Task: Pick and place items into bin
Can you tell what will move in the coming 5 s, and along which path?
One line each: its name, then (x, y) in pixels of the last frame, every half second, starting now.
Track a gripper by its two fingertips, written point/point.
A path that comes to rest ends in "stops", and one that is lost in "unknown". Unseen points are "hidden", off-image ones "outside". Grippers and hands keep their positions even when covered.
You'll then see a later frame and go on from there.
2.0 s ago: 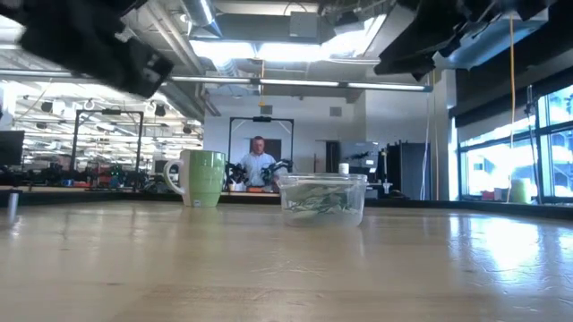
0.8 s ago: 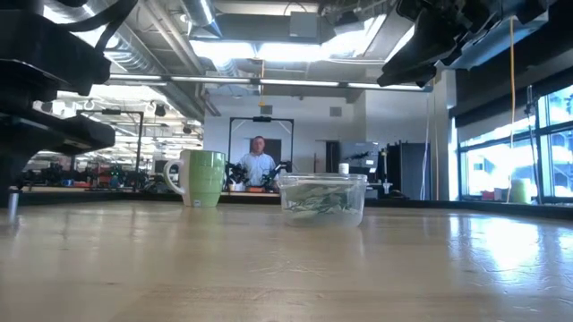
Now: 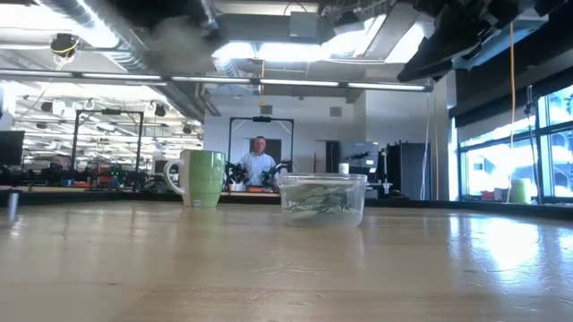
pale tea bag: (176, 47) (312, 134) (315, 191) stops
pale tea bag: hidden hidden hidden hidden hidden hidden hidden hidden hidden (294, 117) (304, 174)
robot's left gripper: (194, 60)/(194, 60) (318, 130)/(318, 130) (300, 139)/(299, 137) (101, 68)/(89, 55) outside outside outside outside (79, 119)/(79, 119) (300, 132)/(300, 132) (308, 169)/(308, 169)
robot's right gripper: (403, 70)/(396, 79) (417, 84)/(409, 92) (420, 87)/(411, 95) (426, 106)/(418, 113) (403, 87)/(397, 96) (391, 66)/(385, 77) (389, 63)/(383, 74) (390, 65)/(384, 76) (390, 66)/(385, 77) (406, 90)/(399, 98) (406, 90)/(400, 99)

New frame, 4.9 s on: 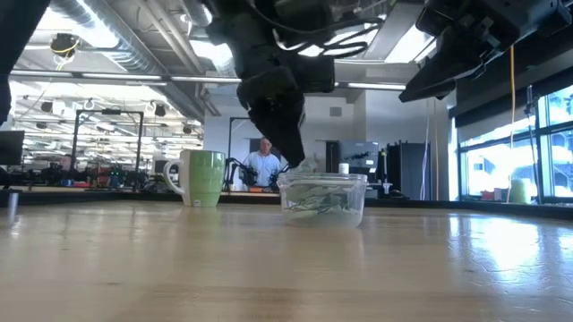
pale tea bag: (304, 170) (307, 191) stops
robot's left gripper: (304, 169)/(304, 169) (312, 186)/(311, 186) (312, 89)/(310, 84) (231, 38)/(227, 33) (170, 56)/(167, 52) (158, 78)/(156, 74) (160, 85)/(160, 83) stops
robot's right gripper: (406, 90)/(400, 99) (407, 92)/(401, 101) (412, 76)/(405, 85) (434, 67)/(427, 76) (445, 66)/(440, 75) (445, 78)/(441, 87) (443, 85)/(440, 92) (442, 107)/(442, 110) stops

